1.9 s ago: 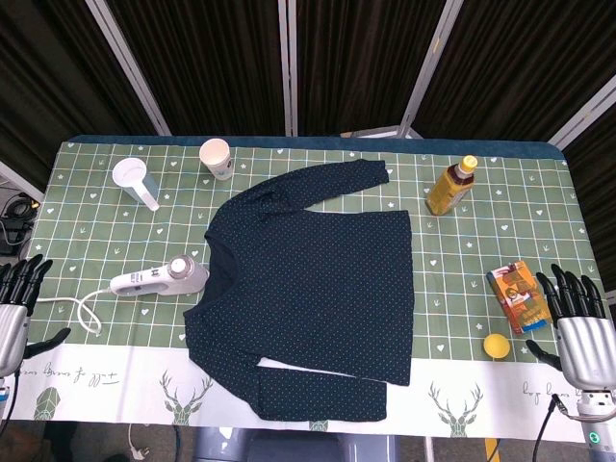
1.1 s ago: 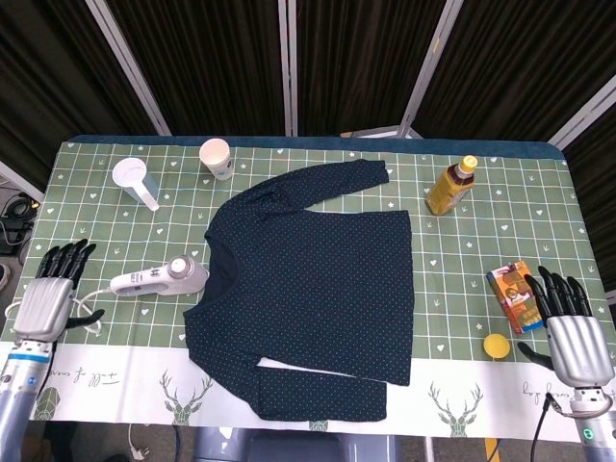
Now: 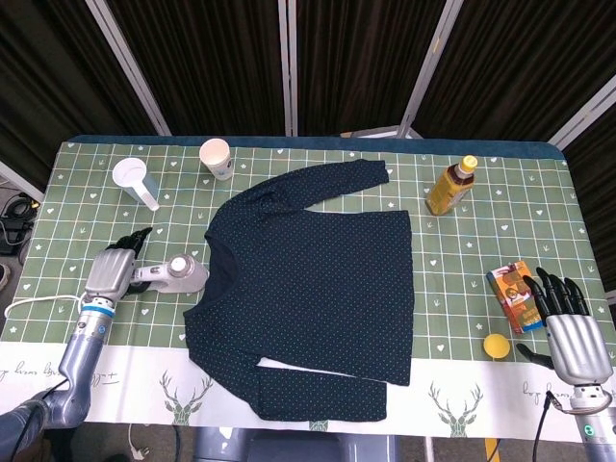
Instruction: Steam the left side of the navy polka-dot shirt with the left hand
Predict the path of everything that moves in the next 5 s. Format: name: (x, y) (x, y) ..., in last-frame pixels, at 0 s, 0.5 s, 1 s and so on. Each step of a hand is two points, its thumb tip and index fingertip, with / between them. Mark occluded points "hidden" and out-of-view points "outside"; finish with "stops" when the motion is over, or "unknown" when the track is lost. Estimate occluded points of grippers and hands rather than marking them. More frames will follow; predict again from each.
white handheld garment steamer: (164, 277) (160, 274) (160, 273) (204, 275) (235, 278) (255, 288) (273, 301) (289, 313) (290, 313) (268, 304) (241, 297)
left hand: (150, 283)/(152, 227) (147, 283)/(143, 263) (148, 282)/(144, 263) (185, 282)/(186, 260) (218, 284)/(222, 261) (240, 292)/(247, 270) (257, 304)/(267, 285) (273, 317)/(284, 296) (274, 316)/(286, 296) (252, 307)/(262, 287) (225, 302)/(233, 283)
right hand: (517, 345)/(524, 276) (517, 344)/(525, 276) (517, 344)/(525, 276) (520, 342)/(529, 273) (528, 340)/(540, 271) (535, 338)/(551, 268) (540, 337)/(558, 267) (539, 337)/(556, 267) (540, 338)/(557, 267) (538, 338)/(554, 268) (535, 339)/(551, 269)

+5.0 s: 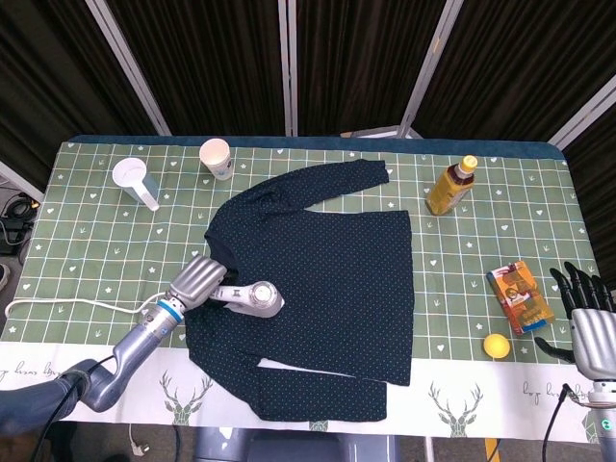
white handheld garment steamer: (241, 297) (261, 310) (285, 323) (268, 310) (244, 297) (256, 307) (282, 319) (272, 315) (243, 304) (201, 267) (160, 259)
left hand: (225, 302)/(233, 283) (245, 315)/(255, 295) (269, 327)/(280, 307) (253, 316)/(263, 297) (231, 304)/(239, 285) (243, 315)/(251, 295) (267, 326)/(279, 306) (257, 322)/(268, 302) (229, 311)/(239, 291) (189, 279)/(193, 257) (149, 271)/(147, 251)

